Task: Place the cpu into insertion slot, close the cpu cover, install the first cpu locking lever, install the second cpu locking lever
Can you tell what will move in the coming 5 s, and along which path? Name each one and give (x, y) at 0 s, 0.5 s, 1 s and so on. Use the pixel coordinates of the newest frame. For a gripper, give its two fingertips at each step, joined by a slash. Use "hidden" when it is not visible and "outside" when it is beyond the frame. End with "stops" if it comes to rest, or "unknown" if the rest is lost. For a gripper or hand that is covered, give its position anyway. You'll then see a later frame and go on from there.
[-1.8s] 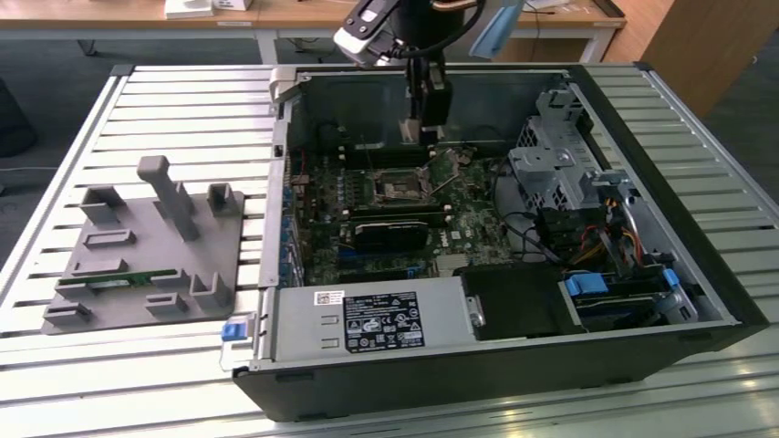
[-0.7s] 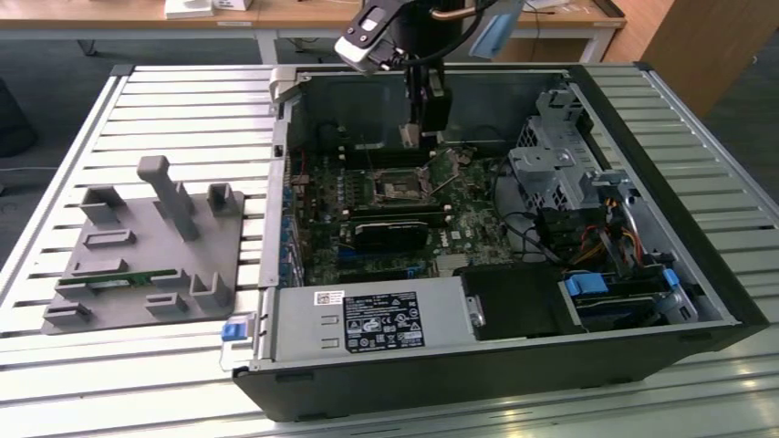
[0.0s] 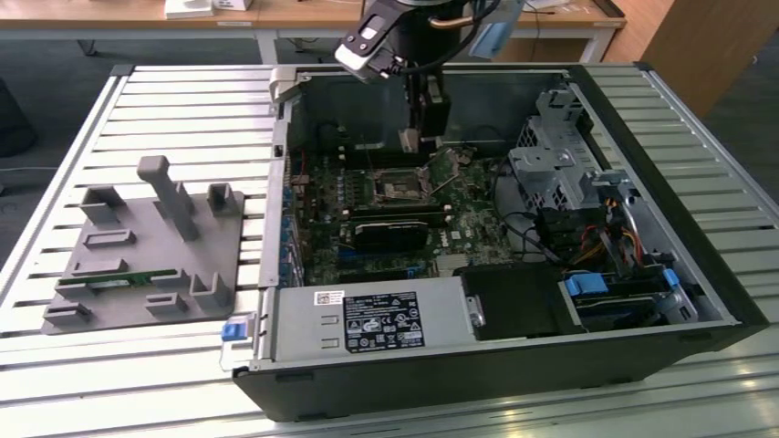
silver CPU chip: (415, 140) (415, 143) (415, 146) (414, 148) (414, 150) (413, 152) (412, 154) stops
gripper: (424, 166)/(417, 144) (424, 169)/(417, 147) (423, 170)/(417, 149) (423, 172)/(416, 150) (422, 174)/(416, 152) (421, 177)/(415, 156) (420, 180)/(414, 158) stops

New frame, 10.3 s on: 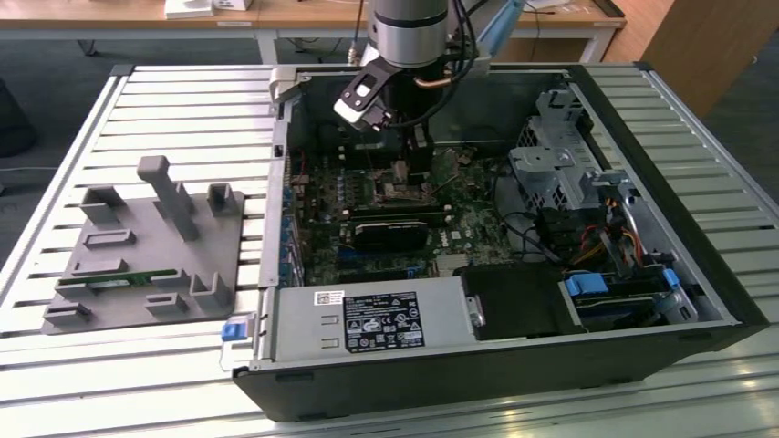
gripper: (413, 194)/(408, 173) (412, 194)/(406, 174) (408, 194)/(403, 174) (406, 197)/(401, 176) (405, 200)/(400, 180) (404, 201)/(399, 181) stops

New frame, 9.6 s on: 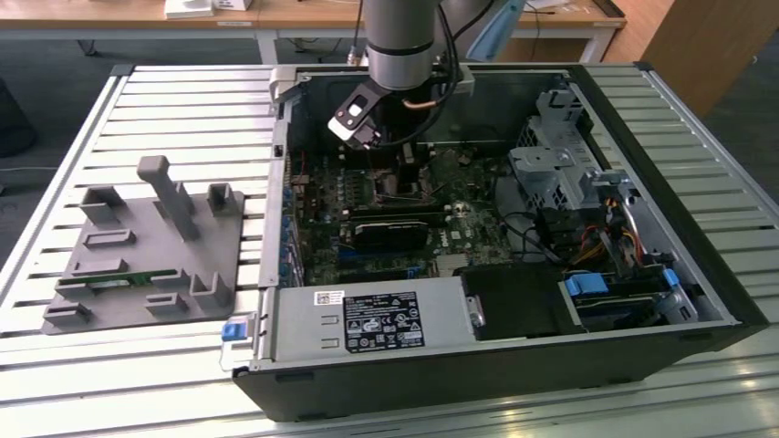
gripper: (403, 203)/(398, 182) (402, 197)/(400, 187) (402, 191)/(402, 190) (402, 189)/(402, 189) (402, 187)/(402, 187) (402, 185)/(402, 185) (403, 183)/(403, 182) stops

